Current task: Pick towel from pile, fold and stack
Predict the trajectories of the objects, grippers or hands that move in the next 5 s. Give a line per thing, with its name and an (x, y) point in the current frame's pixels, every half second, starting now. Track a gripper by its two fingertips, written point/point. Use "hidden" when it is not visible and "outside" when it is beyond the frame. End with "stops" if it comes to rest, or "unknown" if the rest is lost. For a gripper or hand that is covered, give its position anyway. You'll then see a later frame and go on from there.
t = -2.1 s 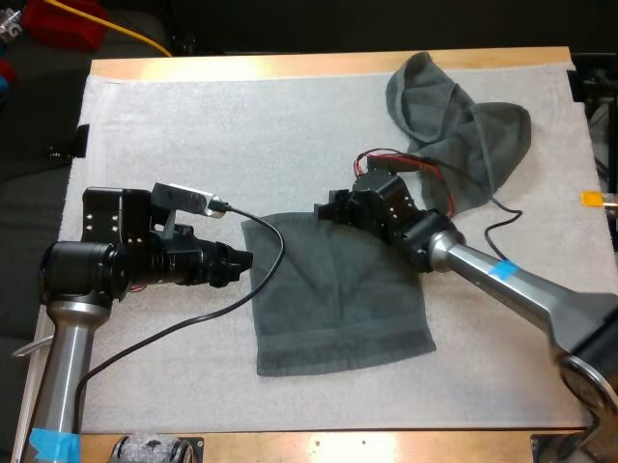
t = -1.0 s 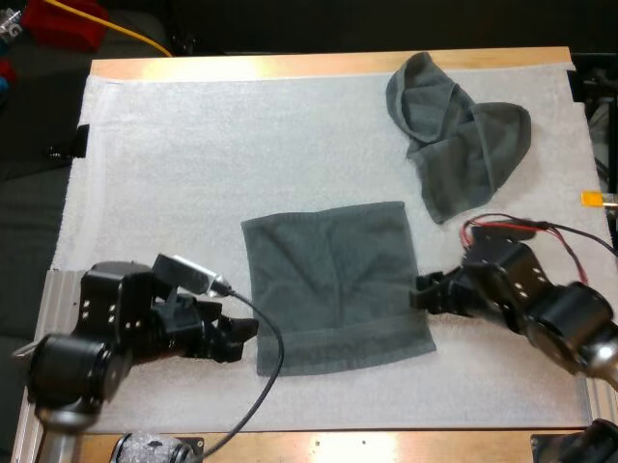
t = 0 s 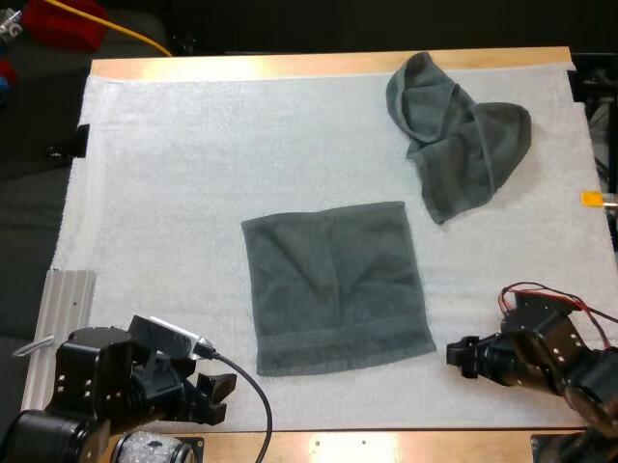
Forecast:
gray washcloth: (336, 291) (336, 291) (336, 291) (336, 291) (336, 291) (337, 291) (338, 291) (338, 290) (338, 290) (339, 291) (340, 305)
robot's left gripper: (196, 368)/(233, 375) (196, 369)/(233, 376) (196, 369)/(233, 376) (196, 369)/(233, 376) (196, 369)/(233, 376) (201, 350)/(237, 354) (232, 358)/(263, 353) (254, 354)/(282, 346) (265, 359)/(291, 347) (280, 365)/(301, 350) (275, 362)/(276, 362)
robot's right gripper: (452, 353)/(488, 343) (437, 330)/(466, 331) (424, 336)/(450, 338) (417, 338)/(440, 343) (421, 337)/(438, 342) (437, 336)/(438, 336) (444, 334)/(445, 335) stops

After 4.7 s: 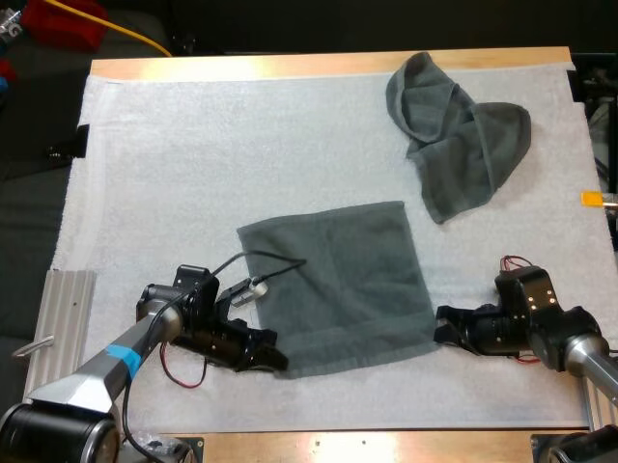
gray washcloth: (340, 291) (341, 313) (336, 298) (333, 284) (333, 275) stops
robot's left gripper: (285, 361)/(293, 356) (282, 390)/(283, 391) (296, 348)/(296, 348) (279, 298)/(279, 297) (262, 280)/(262, 279) (250, 289)/(273, 265) (252, 277)/(275, 258) (243, 272)/(267, 258) (235, 289)/(260, 279) (231, 299)/(256, 292) (230, 301)/(256, 293)
robot's right gripper: (444, 335)/(445, 335) (452, 349)/(453, 349) (428, 298)/(429, 299) (415, 255)/(416, 256) (419, 236)/(419, 237) (414, 220)/(425, 230) (401, 210)/(421, 221) (411, 231)/(440, 235) (433, 249)/(470, 243) (449, 261)/(488, 248) (476, 235)/(510, 230)

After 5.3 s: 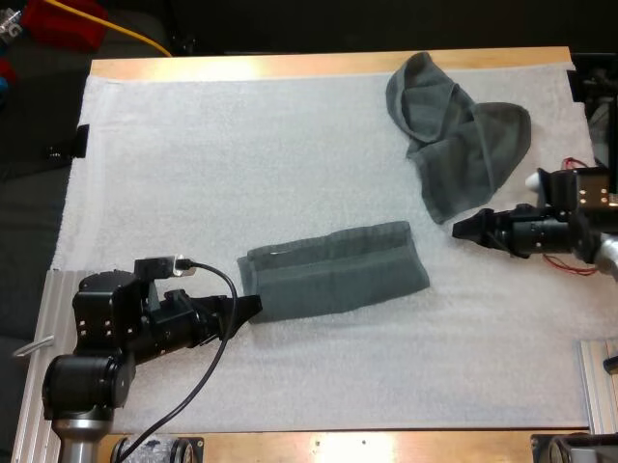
gray washcloth: (333, 273) (333, 273) (333, 273) (333, 273) (339, 275) (374, 277) (409, 279) (411, 280) (392, 280) (385, 281) (383, 282)
robot's right gripper: (460, 236)/(489, 233) (436, 246)/(463, 246) (403, 249)/(429, 251) (378, 260)/(403, 260) (404, 273)/(405, 273) (452, 277)/(453, 277) (492, 270)/(494, 270) (443, 270)/(445, 269) (404, 275)/(405, 275) (389, 281)/(390, 281) (351, 276)/(374, 276)

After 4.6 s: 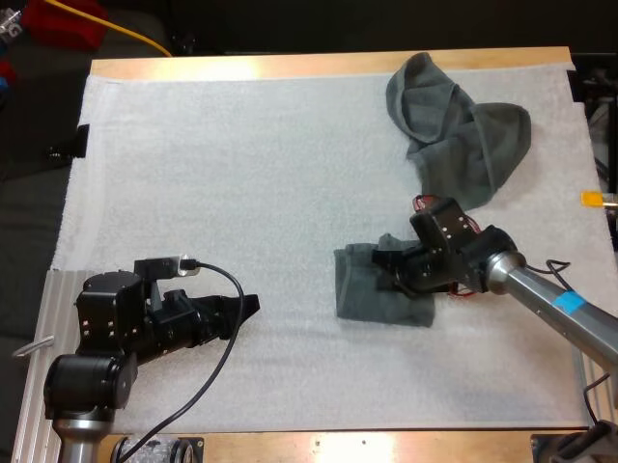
robot's left gripper: (226, 303)/(254, 295) (226, 303)/(254, 295) (226, 303)/(254, 295) (226, 303)/(254, 295) (226, 303)/(255, 295) (247, 313)/(275, 311) (251, 301)/(279, 298) (270, 287)/(297, 279) (304, 283)/(332, 270) (313, 283)/(340, 266) (335, 291)/(363, 273)
robot's right gripper: (384, 281)/(385, 281) (348, 276)/(374, 276) (332, 295)/(360, 291) (329, 303)/(357, 300) (338, 285)/(367, 277) (387, 295)/(421, 278) (403, 295)/(436, 273) (403, 298)/(436, 276) stops

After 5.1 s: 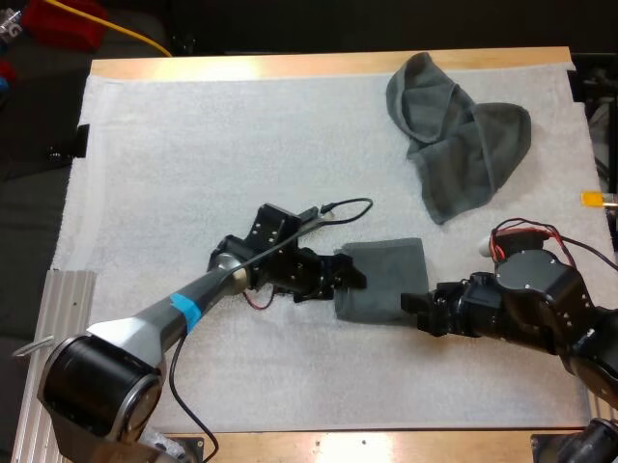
gray washcloth: (380, 282) (388, 283) (362, 287) (322, 288) (245, 281) (192, 281) (164, 282) (162, 274) (153, 271) (140, 269) (133, 268)
robot's left gripper: (343, 293)/(372, 275) (371, 303)/(402, 285) (376, 307)/(378, 307) (306, 291)/(308, 291) (218, 287)/(220, 287) (160, 286)/(164, 286) (141, 285)/(146, 285) (137, 275)/(142, 275) (115, 269)/(119, 268) (74, 263)/(118, 249) (105, 228)/(150, 218)
robot's right gripper: (405, 300)/(437, 279) (405, 301)/(438, 279) (405, 301)/(438, 279) (405, 301)/(437, 279) (394, 291)/(424, 269) (392, 293)/(422, 271) stops

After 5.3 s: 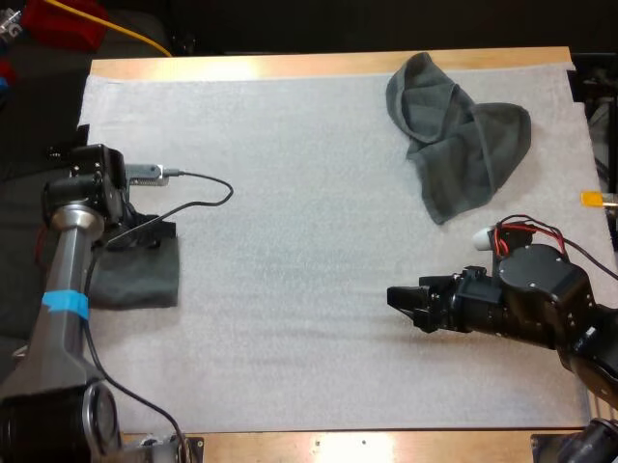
robot's left gripper: (107, 239)/(151, 230) (117, 287)/(161, 279) (104, 256)/(149, 249) (96, 218)/(145, 206) (119, 220)/(172, 216) (114, 232)/(168, 229) (102, 254)/(159, 251) (91, 318)/(151, 316) (84, 377)/(146, 380) (96, 414)/(156, 417) (116, 370)/(172, 378)
robot's right gripper: (391, 296)/(420, 273) (391, 296)/(420, 273) (391, 295)/(420, 273) (396, 285)/(428, 261) (457, 244)/(495, 228) (544, 225)/(591, 217) (577, 241)/outside (592, 286)/outside (607, 324)/outside (602, 353)/outside (592, 321)/outside

